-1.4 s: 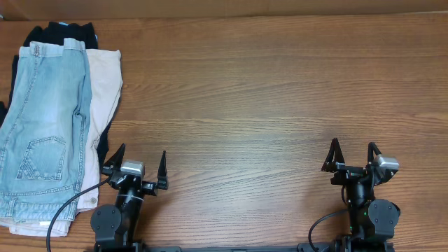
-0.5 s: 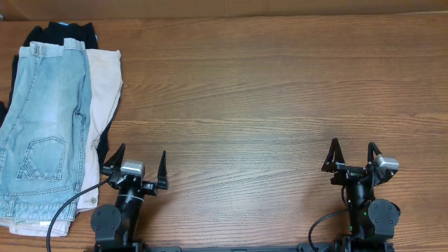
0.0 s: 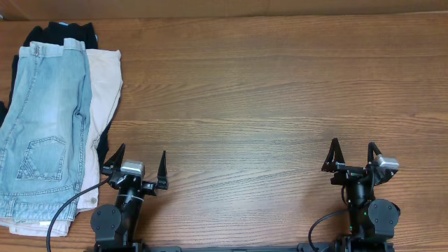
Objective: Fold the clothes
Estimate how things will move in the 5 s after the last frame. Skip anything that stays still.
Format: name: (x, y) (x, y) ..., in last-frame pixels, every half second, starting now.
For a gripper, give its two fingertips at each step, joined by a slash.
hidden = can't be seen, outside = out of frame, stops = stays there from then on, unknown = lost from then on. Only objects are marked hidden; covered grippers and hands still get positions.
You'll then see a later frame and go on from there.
robot's left gripper: (125, 147)/(163, 152) (125, 147)/(163, 152) (125, 147)/(163, 152) (117, 143)/(158, 147) (111, 139)/(153, 143) (106, 103)/(150, 110) (119, 64)/(156, 69) (108, 59)/(144, 60) (24, 80)/(60, 69) (7, 110)/(40, 98) outside/(16, 132)
robot's right gripper: (334, 139)/(369, 144) (334, 139)/(369, 144) (334, 139)/(369, 144) (341, 134)/(378, 137) (353, 129)/(400, 129) (350, 103)/(400, 98) (333, 66)/(372, 63) (318, 67)/(350, 67) (315, 71)/(346, 73) stops

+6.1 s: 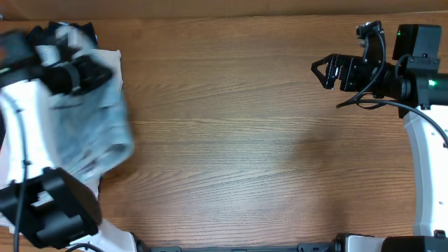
light blue denim shorts: (81, 114) (253, 86) (279, 89) (279, 89) (279, 89) (279, 89) (279, 89) (277, 91) (276, 92) (273, 82) (280, 61)
robot's left gripper: (119, 71)/(119, 71) (282, 70)/(285, 72) (256, 81)/(283, 90) (223, 115)/(247, 129) (224, 135)/(245, 156) (219, 131)/(245, 146) (230, 125)/(253, 144) (234, 143)/(235, 144) (226, 131)/(227, 131) (218, 113)/(219, 114) (204, 11)/(205, 12)
robot's right gripper: (313, 68)/(342, 70) (383, 66)/(415, 81) (379, 75)/(410, 93) (331, 118)/(358, 131) (311, 122)/(337, 134) (312, 121)/(337, 133) (312, 118)/(337, 131) (311, 124)/(338, 137) (286, 146)/(310, 152) (307, 147)/(307, 147) (365, 54)/(365, 54)

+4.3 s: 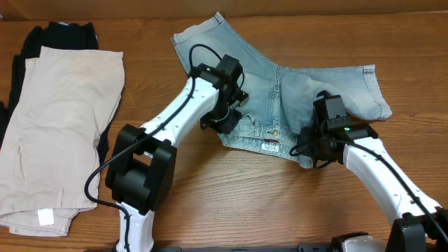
light blue denim shorts: (276, 92) (268, 69) (297, 50) (301, 67) (266, 8) (260, 43) (255, 78) (261, 100) (262, 113) stops
robot's left gripper: (224, 129)/(224, 130) (208, 57)/(209, 57) outside outside outside (184, 53)/(185, 53) (188, 101)/(189, 101) (190, 129)/(200, 132) (188, 116)/(212, 124) (205, 115)/(212, 118) (213, 135)/(213, 135)
robot's right gripper: (303, 147)/(307, 148) (333, 92)/(333, 92) (400, 40)/(400, 40) (388, 46)/(389, 46) outside (327, 60)/(327, 60) (322, 91)/(322, 91) (326, 146)/(335, 151) (319, 139)/(334, 147) (317, 133)/(333, 141) (316, 129)/(334, 138)

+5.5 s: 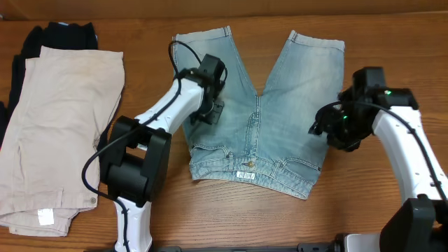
light blue denim shorts: (260, 114) (261, 116) (269, 121) (280, 126) (279, 127) (275, 130) (268, 130) (260, 130) (269, 129) (272, 129) (265, 130)
robot's left gripper: (202, 114)/(210, 117) (179, 61)/(211, 70) (162, 57)/(196, 64) (174, 48)/(206, 55) (196, 69)/(218, 82) (177, 95)/(205, 104) (161, 69)/(190, 77) (214, 20)/(241, 37) (240, 25)/(264, 45) (286, 54)/(304, 74) (266, 70)/(283, 89)
robot's right gripper: (309, 134)/(326, 144) (295, 176)/(309, 187) (327, 166)/(339, 189) (377, 86)/(400, 113) (337, 92)/(366, 110) (337, 96)/(366, 114) (323, 141)/(351, 162) (326, 161)/(340, 174) (364, 152)/(373, 164) (366, 136)/(385, 163) (362, 135)/(380, 161)

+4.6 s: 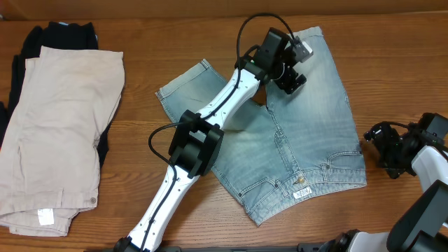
light blue denim shorts: (272, 129) (263, 130) (229, 135) (216, 132) (222, 129) (253, 115) (260, 113) stops
robot's left gripper: (288, 58)/(304, 79) (261, 72)/(278, 90) (184, 93)/(211, 101) (187, 82)/(214, 88) (191, 20)/(221, 31) (180, 3)/(213, 16) outside (107, 33)/(155, 26) (127, 110)/(161, 94) (148, 152)/(173, 133) (156, 159)/(174, 143)
robot's right gripper: (365, 136)/(384, 162) (360, 135)/(378, 161) (330, 132)/(349, 155) (305, 116)/(328, 128) (310, 118)/(316, 121) (349, 85)/(350, 86) (356, 66)/(382, 87) (363, 126)/(396, 157) (324, 153)/(350, 182) (319, 163)/(344, 191) (319, 168)/(343, 195)

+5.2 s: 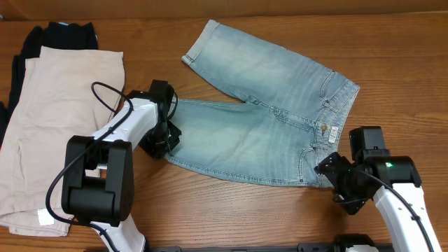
light blue denim shorts: (260, 113) (260, 113) (261, 114) (264, 111) (270, 96) (271, 111) (272, 107) (274, 107) (274, 107) (274, 107) (260, 114)
robot's left gripper: (162, 157)/(170, 150) (166, 156)/(166, 155) (166, 152)/(167, 152) (166, 131)/(166, 131) (153, 70)/(153, 70) (179, 56)/(179, 56) (214, 38)/(216, 37) (195, 35)/(226, 29) (182, 40)/(205, 40) (205, 66)/(207, 66) (183, 101)/(183, 101)
robot's right gripper: (317, 174)/(340, 200) (307, 181)/(319, 199) (317, 177)/(327, 192) (326, 186)/(327, 187) (350, 159)/(351, 161) (340, 174)/(341, 175) (345, 151)/(346, 152) (353, 121)/(370, 151) (331, 99)/(358, 116) (316, 111)/(342, 128) (316, 111)/(342, 128)

